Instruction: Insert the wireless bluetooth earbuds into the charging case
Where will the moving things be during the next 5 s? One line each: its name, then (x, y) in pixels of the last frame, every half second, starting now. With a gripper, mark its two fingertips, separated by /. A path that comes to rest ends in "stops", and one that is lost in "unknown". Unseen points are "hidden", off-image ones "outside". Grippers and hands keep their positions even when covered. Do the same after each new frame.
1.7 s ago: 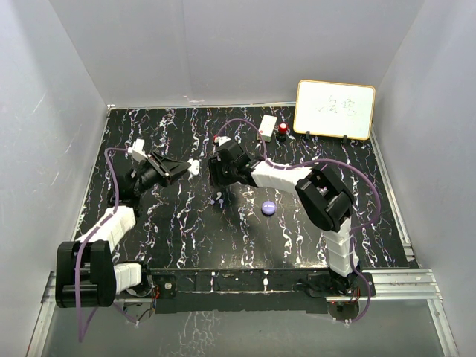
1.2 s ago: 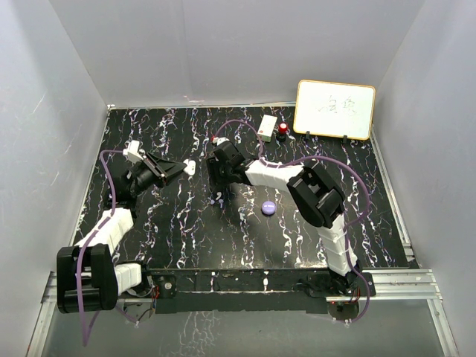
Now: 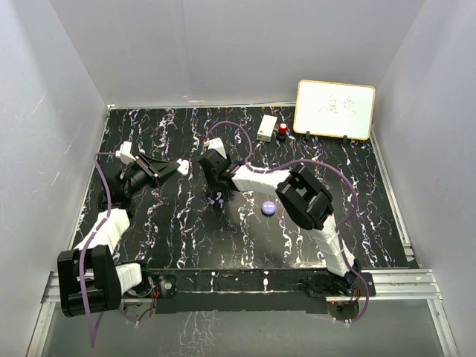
robot's right gripper: (215, 180)/(226, 177) (229, 185)/(241, 181) (225, 183)/(236, 178) (217, 184)/(228, 180) (219, 183)/(230, 179) (221, 184)/(230, 181) (222, 184)/(230, 182) (223, 183)/(231, 180) stops

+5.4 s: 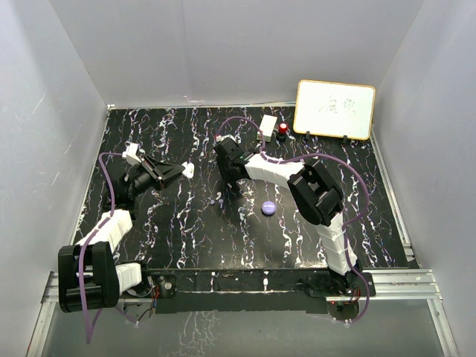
white charging case: (188, 170) (189, 170) (189, 170) (189, 170) (190, 170) (190, 171) (194, 172) (204, 174) (213, 173) (216, 171) (220, 170)
white earbud: (230, 186) (230, 186) (230, 186) (230, 186) (230, 187) (230, 189) (233, 182) (234, 169) (232, 166) (234, 172) (235, 175)
robot's left gripper: (183, 169)/(184, 167) (184, 169)/(184, 167) (184, 169)/(185, 167) (185, 169)/(185, 167) (185, 170)/(186, 167) (185, 170)/(186, 168) (187, 171)/(188, 169) (201, 173)/(202, 171) (210, 173)/(210, 170) (214, 171)/(214, 168) (216, 169)/(216, 167)
robot's right gripper: (226, 181)/(232, 179) (226, 181)/(232, 179) (226, 182)/(232, 180) (225, 183)/(231, 181) (225, 183)/(231, 181) (227, 183)/(231, 181) (232, 184)/(235, 183) (234, 160)/(238, 159) (230, 157)/(233, 156) (232, 159)/(233, 157) (234, 168)/(236, 166)

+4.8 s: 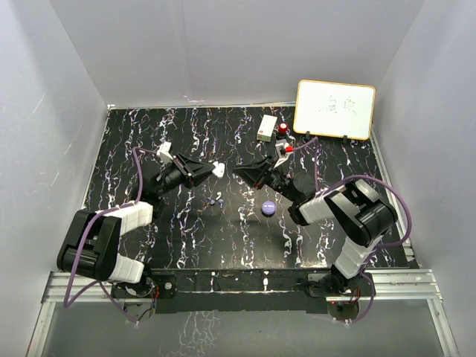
white charging case: (219, 170) (222, 171) (225, 171) (226, 163) stops
white earbud: (235, 176) (235, 175) (231, 167) (228, 159) stops
robot's left gripper: (215, 169)/(215, 166) (219, 170)/(219, 168) (220, 170)/(221, 168) (223, 162)/(223, 159) stops
robot's right gripper: (234, 168)/(236, 166) (234, 167)/(235, 165) (232, 162)/(234, 160) (229, 155)/(230, 152) (227, 153)/(229, 150) (227, 153)/(229, 150) (229, 155)/(231, 152) (230, 156)/(232, 153) (229, 158)/(234, 152) (240, 146)/(245, 140) (245, 136)/(258, 130)

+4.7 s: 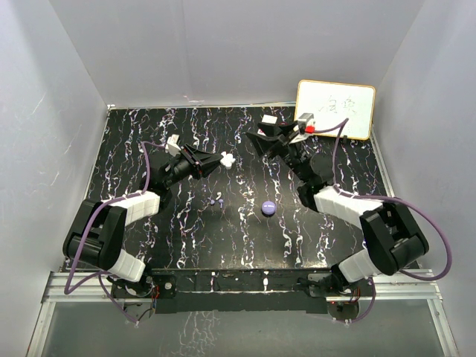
white charging case: (227, 160) (227, 160) (227, 160) (228, 161) (228, 161) (228, 161) (228, 161) (228, 161) (228, 161) (226, 161) (213, 161)
white earbud: (231, 158) (231, 158) (231, 158) (231, 158) (231, 159) (231, 159) (231, 159) (231, 159) (231, 159) (229, 159) (216, 159)
robot's left gripper: (223, 159)/(223, 156) (224, 159)/(223, 156) (224, 160)/(224, 157) (224, 160)/(224, 157) (224, 160)/(224, 158) (224, 161)/(224, 158) (224, 161)/(224, 158) (224, 161)/(224, 158) (224, 161)/(224, 158) (224, 161)/(224, 158) (202, 157)/(201, 154)
robot's right gripper: (247, 131)/(257, 124) (247, 141)/(262, 137) (238, 151)/(255, 145) (237, 154)/(253, 147) (234, 155)/(250, 148) (238, 155)/(255, 149) (238, 157)/(255, 151) (237, 160)/(253, 153) (234, 162)/(251, 155) (235, 162)/(252, 155) (233, 189)/(247, 182)

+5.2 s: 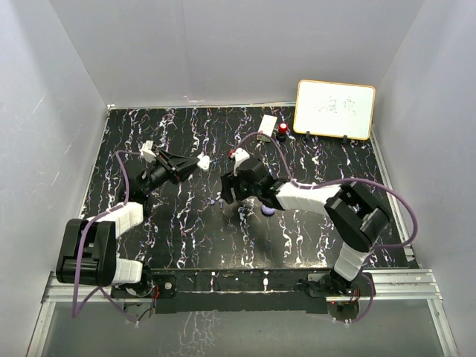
white charging case: (203, 161) (196, 164) (194, 165) stops
white earbud: (206, 159) (199, 161) (197, 162) stops
robot's left gripper: (199, 162)/(199, 159) (191, 163)/(191, 160) (190, 164)/(189, 162) stops
robot's right gripper: (222, 195)/(236, 188) (216, 197)/(228, 191) (215, 194)/(225, 190) (221, 193)/(232, 187) (229, 185)/(240, 181) (234, 181)/(245, 177) (232, 182)/(244, 178) (231, 184)/(243, 180) (232, 192)/(244, 188) (225, 193)/(237, 189) (218, 190)/(229, 185)

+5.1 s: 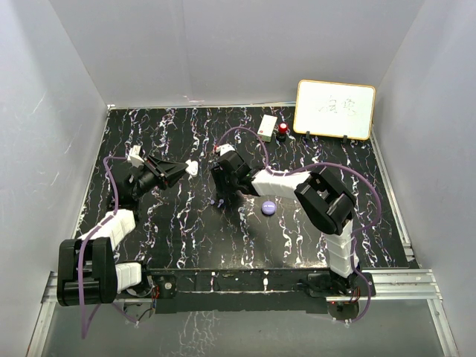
robot's right gripper: (218, 189)/(229, 185) (219, 185)/(231, 181) (219, 185)/(230, 181) (219, 188)/(230, 184) (223, 191)/(234, 187) (224, 175)/(235, 171) (231, 179)/(242, 176) (232, 184)/(243, 181) stops

